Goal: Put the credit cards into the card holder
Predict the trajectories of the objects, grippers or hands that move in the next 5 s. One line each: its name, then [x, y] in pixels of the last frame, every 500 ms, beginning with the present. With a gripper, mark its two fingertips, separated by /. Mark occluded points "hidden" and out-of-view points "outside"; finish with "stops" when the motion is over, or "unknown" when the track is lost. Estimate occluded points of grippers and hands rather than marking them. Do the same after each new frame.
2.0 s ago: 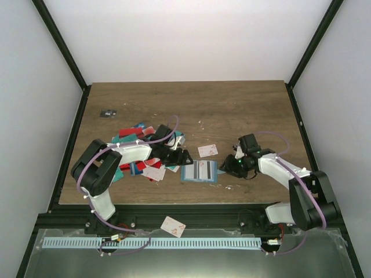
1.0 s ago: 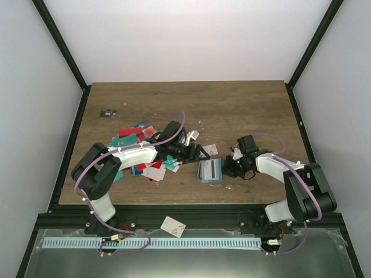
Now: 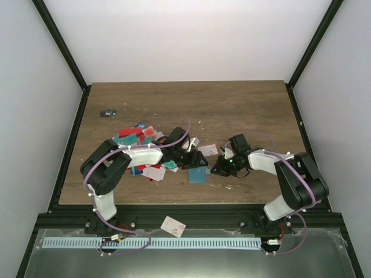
robot's left gripper: [198, 166]/[207, 164] [196, 165]/[203, 164] [197, 167]/[200, 167] stops
robot's right gripper: [211, 172]/[212, 172] [209, 168]/[216, 170] [212, 166]/[217, 167] [215, 168]/[215, 168] [209, 166]/[209, 166] [201, 169]/[202, 169] stops

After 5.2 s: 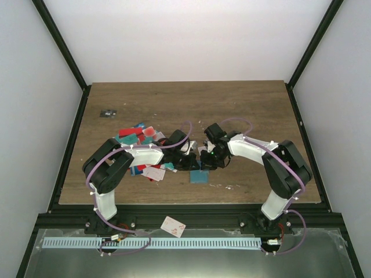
blue card holder: [199, 172] [199, 172] [198, 172] [198, 172] [196, 174] [185, 180] [172, 187] [172, 187] [179, 187] [183, 187] [186, 188]
robot's left gripper: [199, 168]/[199, 168] [199, 168]/[199, 168] [198, 169]/[198, 169] [198, 169]/[198, 169] [197, 169]/[197, 169] [181, 173]/[182, 173] [168, 172]/[172, 172] [161, 185]/[166, 184] [171, 186]/[172, 186] [178, 186]/[179, 186] [178, 187]/[179, 186]
robot's right gripper: [202, 169]/[202, 169] [200, 169]/[201, 169] [200, 171]/[200, 171] [200, 172]/[200, 172] [199, 174]/[199, 174] [185, 182]/[185, 182] [174, 189]/[174, 189] [175, 188]/[175, 188] [182, 186]/[182, 187] [188, 188]/[188, 188] [188, 188]/[188, 188]

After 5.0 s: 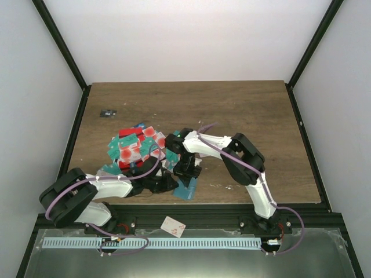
robot's left gripper: [178, 187]/[179, 186] [181, 187]/[181, 187] [179, 187]/[179, 187] [177, 186]/[181, 185] [182, 186]/[187, 186] [186, 188]/[191, 189] [189, 189]/[190, 189] [190, 189]/[190, 189] [189, 189]/[189, 189] [188, 192]/[188, 192] [193, 191]/[193, 191]
robot's right gripper: [188, 187]/[188, 187] [190, 188]/[197, 190] [180, 177]/[188, 180] [199, 185]/[204, 187] [193, 188]/[198, 189] [192, 185]/[196, 186] [193, 186]/[197, 187] [193, 186]/[197, 187] [193, 186]/[197, 187] [193, 186]/[197, 187] [197, 184]/[201, 184]

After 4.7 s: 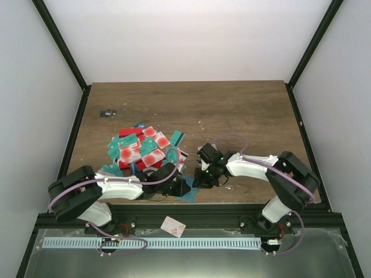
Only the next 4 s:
blue card holder: [187, 189] [192, 189] [191, 189] [192, 186] [191, 182] stops
robot's left gripper: [188, 192]/[188, 192] [192, 192]/[192, 192] [189, 192]/[192, 192] [175, 196]/[180, 196] [155, 193]/[164, 194] [138, 149]/[162, 148] [105, 139]/[126, 135] [98, 142]/[119, 137] [104, 130]/[125, 128]
robot's right gripper: [194, 186]/[197, 187] [197, 184]/[201, 184] [196, 183]/[199, 184] [196, 183]/[198, 183] [192, 170]/[198, 171] [192, 125]/[213, 125] [233, 119]/[257, 120] [246, 143]/[268, 145] [244, 128]/[265, 128]

